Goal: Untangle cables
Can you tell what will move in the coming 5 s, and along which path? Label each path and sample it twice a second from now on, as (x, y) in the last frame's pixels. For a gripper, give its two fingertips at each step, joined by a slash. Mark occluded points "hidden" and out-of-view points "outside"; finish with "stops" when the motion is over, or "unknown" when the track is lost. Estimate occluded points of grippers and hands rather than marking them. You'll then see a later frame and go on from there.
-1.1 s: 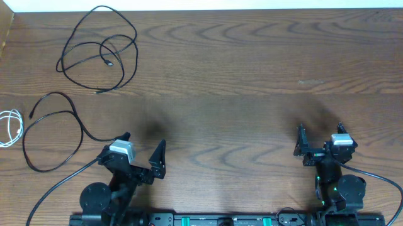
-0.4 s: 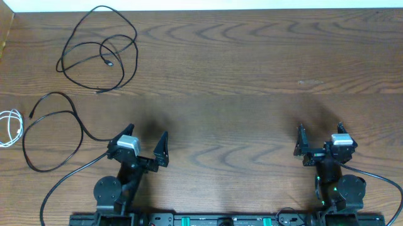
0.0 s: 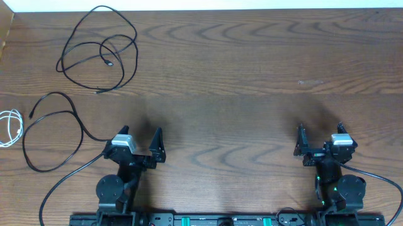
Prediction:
robot's left gripper: (127, 127)/(157, 127) (119, 129)/(150, 125) (115, 129)/(148, 126) stops

